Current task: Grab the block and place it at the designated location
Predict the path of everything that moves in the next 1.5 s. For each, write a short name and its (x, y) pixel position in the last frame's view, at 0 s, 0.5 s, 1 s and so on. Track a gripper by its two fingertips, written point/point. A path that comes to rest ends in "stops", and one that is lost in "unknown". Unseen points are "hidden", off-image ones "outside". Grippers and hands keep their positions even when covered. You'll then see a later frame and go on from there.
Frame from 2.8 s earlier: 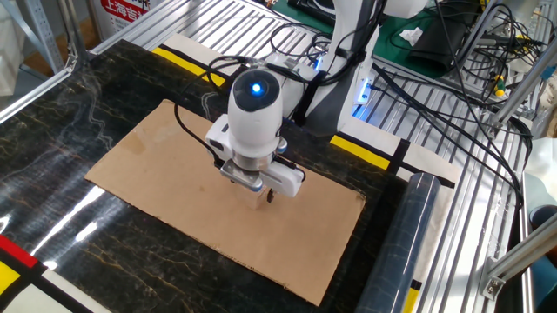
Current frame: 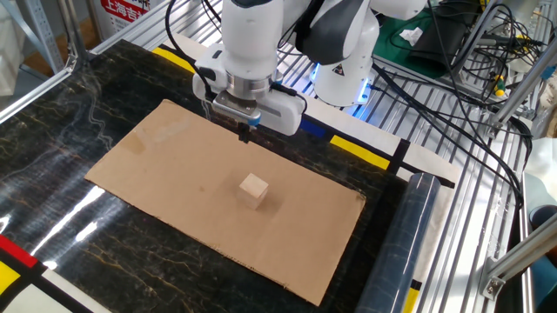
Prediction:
gripper: (230, 137)/(263, 151) (242, 133)/(242, 133) (237, 128)/(237, 128) (245, 125)/(245, 125)

